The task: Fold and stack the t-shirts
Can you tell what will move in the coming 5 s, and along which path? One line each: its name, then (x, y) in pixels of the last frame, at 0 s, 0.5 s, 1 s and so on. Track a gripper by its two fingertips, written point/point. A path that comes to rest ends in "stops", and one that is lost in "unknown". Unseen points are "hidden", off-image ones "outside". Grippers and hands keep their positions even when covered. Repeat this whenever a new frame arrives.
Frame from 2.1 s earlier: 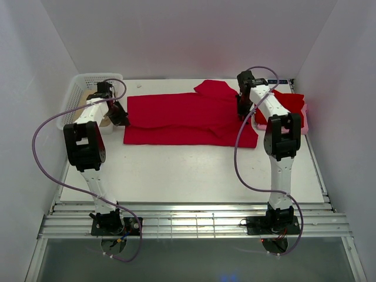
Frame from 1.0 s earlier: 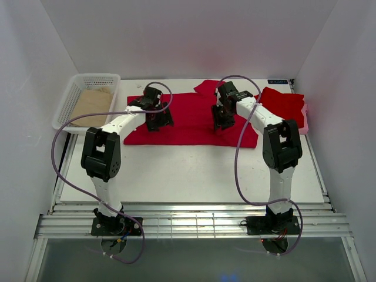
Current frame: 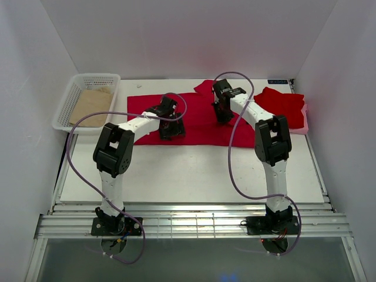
red t-shirt: (192, 118) (192, 118) (191, 119) (191, 119) (190, 119) (190, 119) (190, 119) (191, 125) (193, 137) (197, 145) (200, 151)
robot's left gripper: (171, 139)/(184, 136) (172, 140)/(184, 136) (164, 140)/(178, 137) (138, 126)/(151, 121) (134, 142)/(144, 138) (128, 140)/(137, 136) (132, 137)/(144, 132) (138, 137)/(139, 137) (137, 150)/(137, 150) (142, 173)/(142, 173) (143, 163)/(143, 163)
robot's right gripper: (222, 125)/(222, 125) (218, 116)/(224, 114) (227, 122)/(228, 122) (237, 140)/(237, 140) (240, 144)/(240, 144) (247, 143)/(247, 143) (244, 135)/(244, 135) (238, 136)/(238, 136) (240, 152)/(240, 152) (245, 175)/(245, 175) (241, 152)/(242, 152)

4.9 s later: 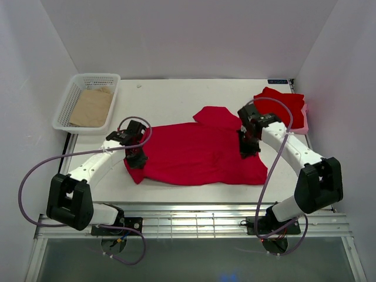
robot's left gripper: (142, 167)/(142, 167) (139, 144)/(143, 143) (138, 163)/(146, 160) (139, 167)/(150, 164) (142, 170)/(147, 168) (141, 172)/(147, 170) (144, 164)/(155, 160) (146, 167)/(153, 165) (148, 168)/(149, 168) (143, 175)/(143, 175) (130, 188)/(134, 186)
robot's right gripper: (242, 157)/(243, 157) (224, 114)/(227, 114) (218, 139)/(220, 138) (220, 140)/(222, 140) (221, 143)/(223, 143) (221, 144)/(224, 144) (222, 146)/(224, 146) (222, 148)/(225, 148) (222, 152)/(224, 151) (221, 153)/(224, 153) (222, 156)/(224, 156)

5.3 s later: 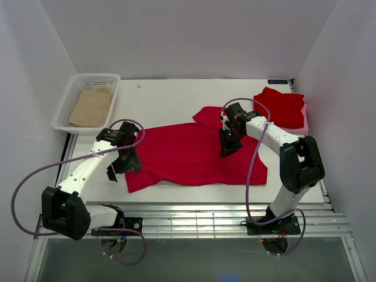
robot's left gripper: (117, 180)/(135, 174) (138, 173)/(142, 172) (137, 177)/(143, 176) (131, 179)/(137, 177) (127, 175)/(132, 174) (124, 170)/(129, 169) (128, 128)/(143, 123) (128, 123)/(142, 120) (123, 123)/(137, 120) (120, 127)/(134, 124) (126, 128)/(134, 125)
robot's right gripper: (222, 156)/(224, 155) (228, 154)/(228, 154) (230, 158)/(230, 158) (233, 157)/(233, 157) (232, 159)/(232, 159) (232, 163)/(232, 163) (226, 106)/(233, 106) (230, 110)/(238, 110) (227, 108)/(234, 109) (224, 110)/(232, 111) (224, 110)/(231, 111)

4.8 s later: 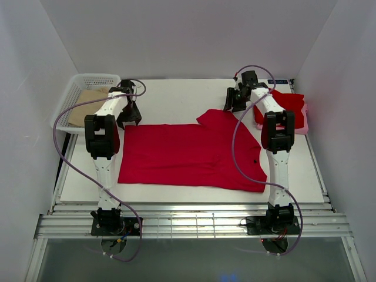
red t-shirt: (196, 154) (196, 154) (196, 154) (195, 154) (192, 155) (190, 156) (192, 162) stops
robot's left gripper: (124, 129)/(135, 125) (127, 128)/(132, 126) (128, 127)/(131, 127) (129, 126)/(129, 126) (130, 124)/(130, 124) (131, 129)/(131, 129) (126, 142)/(126, 142) (122, 147)/(122, 147) (115, 153)/(127, 151) (130, 142)/(134, 141) (136, 151)/(140, 151)
robot's right gripper: (224, 111)/(232, 111) (222, 109)/(230, 110) (223, 113)/(223, 114) (224, 107)/(224, 107) (229, 110)/(229, 110) (232, 128)/(232, 128) (237, 142)/(237, 142) (241, 144)/(241, 144) (243, 154)/(249, 154) (231, 145)/(237, 145) (218, 138)/(223, 138)

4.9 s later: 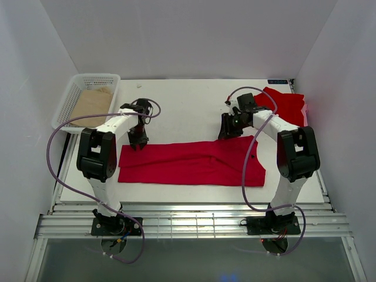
red t-shirt: (193, 164) (193, 164) (193, 164) (193, 164) (193, 164) (193, 166) (193, 166) (192, 163) (189, 153) stops
robot's left gripper: (136, 150)/(140, 149) (136, 152)/(140, 152) (136, 154)/(139, 154) (135, 154)/(139, 154) (135, 154)/(139, 153) (135, 155)/(138, 154) (138, 152)/(138, 152) (137, 155)/(137, 155) (134, 162)/(134, 162) (153, 144)/(153, 144) (170, 140)/(170, 140)
robot's right gripper: (219, 138)/(224, 138) (214, 143)/(219, 143) (216, 144)/(216, 144) (217, 144)/(217, 144) (218, 159)/(218, 159) (217, 173)/(222, 172) (230, 157)/(230, 157) (234, 156)/(234, 156) (230, 131)/(230, 131) (232, 124)/(238, 124) (236, 136)/(241, 136)

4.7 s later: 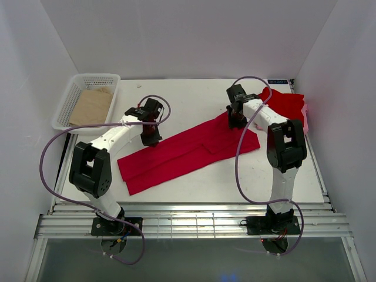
robot's left gripper: (155, 146)/(155, 146) (189, 133)/(189, 133) (210, 141)/(210, 141) (218, 153)/(218, 153) (212, 152)/(212, 152) (215, 150)/(215, 150) (214, 153)/(214, 153) (214, 154)/(214, 154) (211, 156)/(211, 156) (211, 157)/(211, 157) (219, 137)/(219, 137)
robot's right gripper: (233, 129)/(239, 129) (238, 139)/(240, 139) (239, 142)/(239, 142) (238, 143)/(238, 143) (239, 147)/(239, 147) (237, 147)/(242, 147) (235, 140)/(240, 140) (241, 140)/(241, 140) (243, 136)/(243, 136) (245, 135)/(246, 135) (246, 128)/(246, 128)

